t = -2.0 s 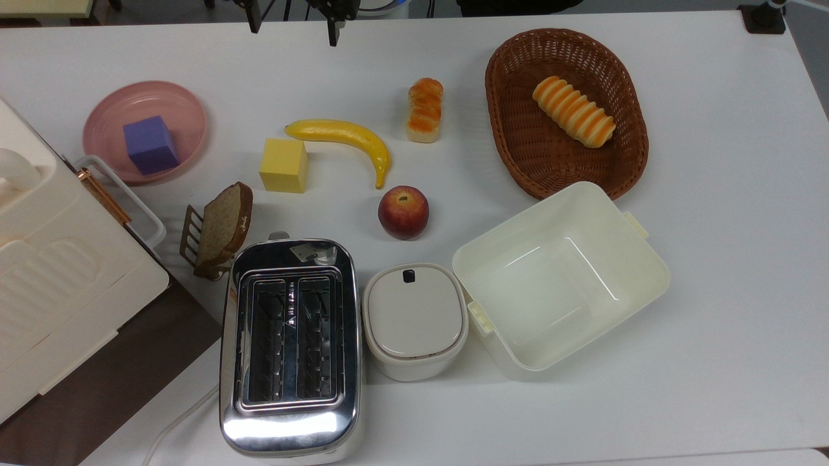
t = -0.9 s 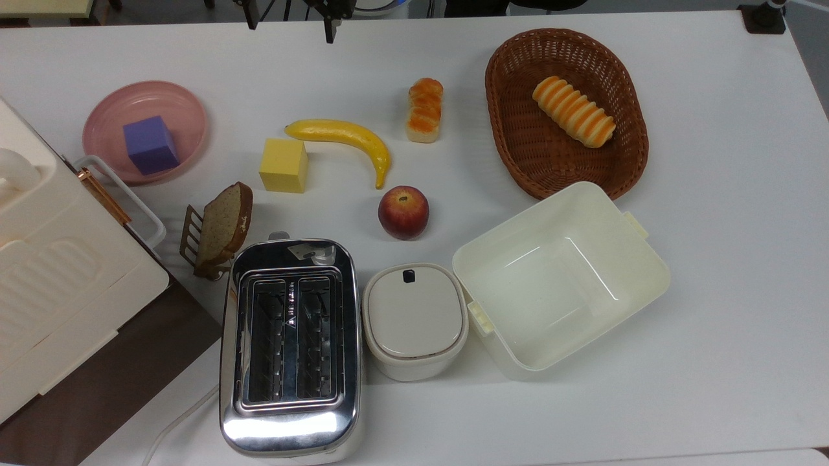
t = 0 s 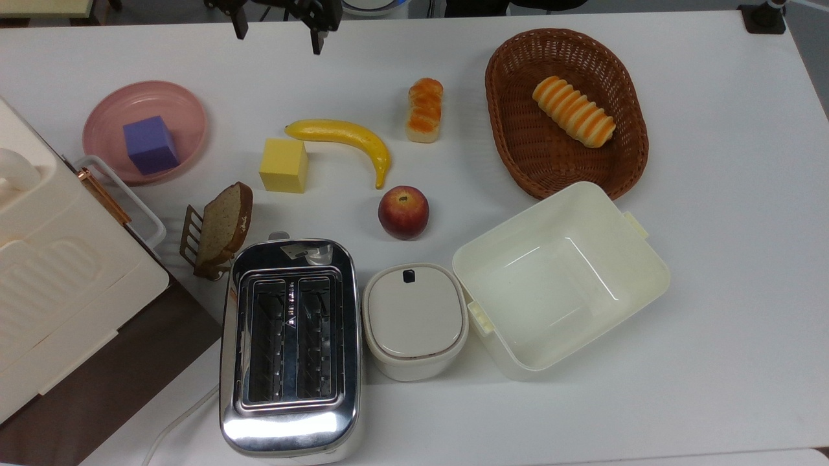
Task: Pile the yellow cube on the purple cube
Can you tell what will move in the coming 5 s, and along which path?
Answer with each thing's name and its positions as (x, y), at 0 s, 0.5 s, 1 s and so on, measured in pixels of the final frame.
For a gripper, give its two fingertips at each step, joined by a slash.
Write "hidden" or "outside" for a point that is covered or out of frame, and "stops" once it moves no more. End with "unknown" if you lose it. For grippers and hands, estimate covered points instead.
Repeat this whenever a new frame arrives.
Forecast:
gripper: (246, 35)/(315, 49) (244, 50)/(309, 64) (230, 54)/(291, 72) (231, 99)/(289, 117) (239, 141)/(295, 156) (240, 143)/(295, 157) (247, 148)/(301, 161) (247, 149)/(302, 162) (246, 147)/(302, 160) (255, 156)/(309, 168) (268, 163)/(313, 172)

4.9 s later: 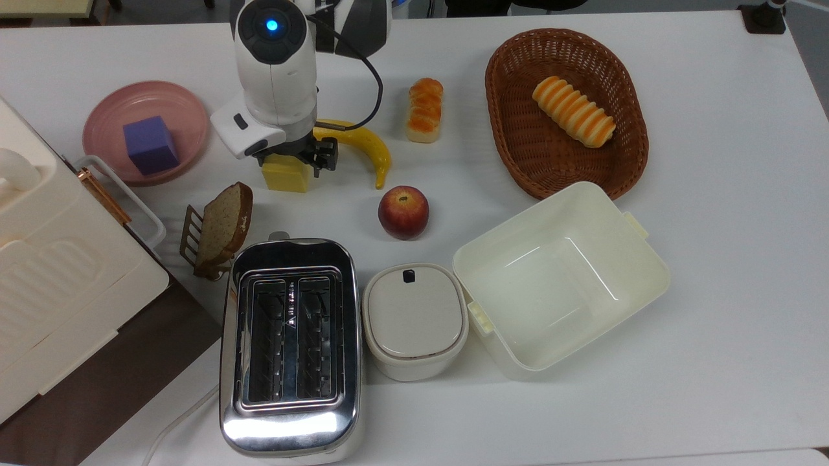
yellow cube: (286, 166) (286, 168) (218, 114) (145, 79) (121, 82) (122, 93) (135, 105) (140, 109) (138, 110) (135, 114) (135, 116)
gripper: (265, 161)/(316, 171) (271, 166)/(303, 172) (200, 110)/(235, 123) (125, 67)/(153, 85) (96, 70)/(120, 89) (106, 84)/(130, 103) (118, 95)/(142, 113) (125, 101)/(149, 119) (120, 100)/(144, 118) (119, 107)/(143, 125) (119, 108)/(143, 126)

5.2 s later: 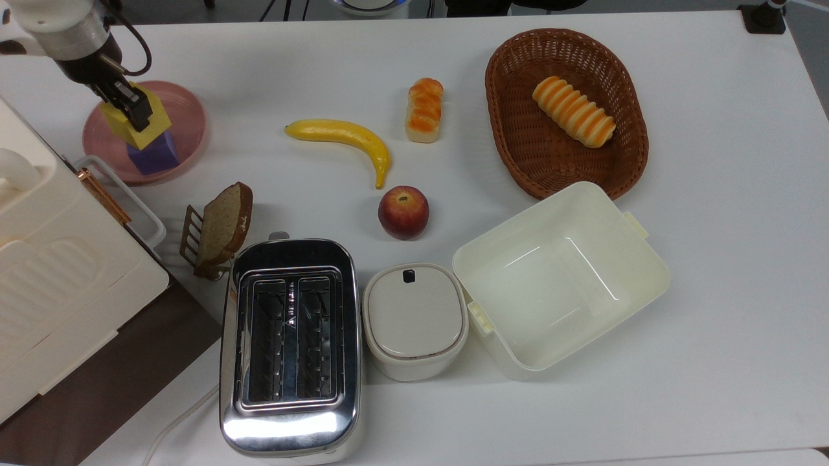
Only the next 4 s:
gripper: (119, 108)/(143, 126) (111, 101)/(146, 128) (108, 99)/(147, 129) (79, 59)/(126, 92) (175, 63)/(239, 86) (281, 64)/(350, 82) (244, 51)/(313, 62) (242, 40)/(313, 51) (239, 41)/(309, 50)

